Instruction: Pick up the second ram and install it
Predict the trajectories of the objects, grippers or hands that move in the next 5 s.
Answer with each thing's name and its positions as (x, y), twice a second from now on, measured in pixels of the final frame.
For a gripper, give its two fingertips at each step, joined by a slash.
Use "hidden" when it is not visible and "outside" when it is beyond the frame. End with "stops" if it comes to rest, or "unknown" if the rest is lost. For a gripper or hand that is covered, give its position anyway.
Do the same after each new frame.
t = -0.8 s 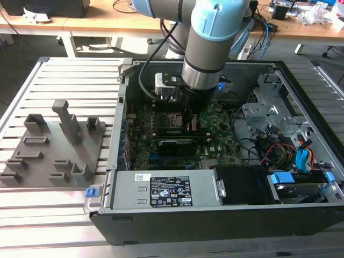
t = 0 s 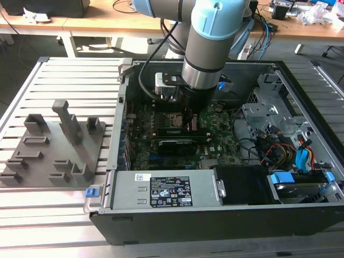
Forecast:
gripper: (185, 135)/(185, 137) (184, 135)/(185, 137) (184, 135)/(184, 137) (184, 136)/(184, 137) (185, 136)/(185, 137) (185, 136)/(185, 137) (185, 137)/(185, 138) (185, 137)/(185, 138) (184, 137)/(185, 139) (185, 130)/(185, 133) (185, 124)/(185, 124)

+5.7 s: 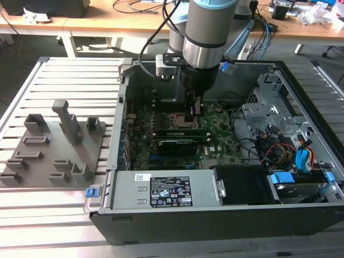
gripper: (188, 124)/(188, 124) (188, 124)/(188, 124) (196, 126)/(196, 126) (201, 131)/(201, 131) (200, 132)/(200, 132) (187, 131)/(187, 131) (171, 132)/(171, 132) (165, 134)/(165, 134) (171, 133)/(171, 133) (176, 129)/(176, 129) (176, 122)/(176, 122)

